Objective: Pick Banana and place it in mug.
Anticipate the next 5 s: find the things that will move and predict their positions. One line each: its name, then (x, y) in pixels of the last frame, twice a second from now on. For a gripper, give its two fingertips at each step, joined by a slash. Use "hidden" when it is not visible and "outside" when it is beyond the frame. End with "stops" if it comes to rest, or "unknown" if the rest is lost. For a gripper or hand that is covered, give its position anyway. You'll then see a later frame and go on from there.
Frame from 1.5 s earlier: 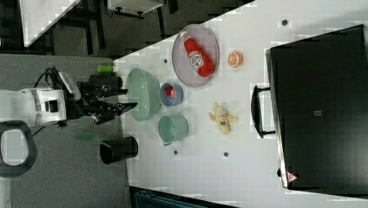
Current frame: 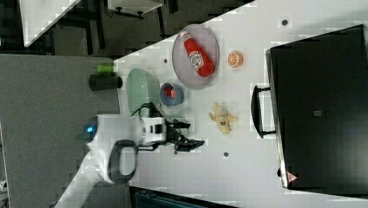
yellow peeled toy banana: (223, 119) (223, 119) (223, 120) (222, 124) (210, 124) (189, 128) (161, 135) (134, 141) (137, 141) (147, 140) (157, 139)
black robot gripper: (190, 125)/(205, 143) (202, 119)/(217, 132) (215, 116)/(228, 125) (223, 121)/(232, 127) (212, 122)/(218, 126) (191, 127)/(197, 130) (164, 133)/(169, 137) (136, 140)/(141, 143) (138, 140)/(143, 144) (148, 138)/(153, 142) (158, 137)/(164, 140)

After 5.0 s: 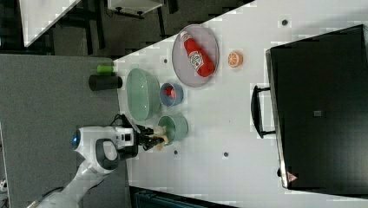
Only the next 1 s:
yellow peeled toy banana: (158, 138) (163, 134) (167, 130)
black robot gripper: (159, 137)/(164, 140) (146, 131)/(153, 140) (133, 125)/(142, 140)

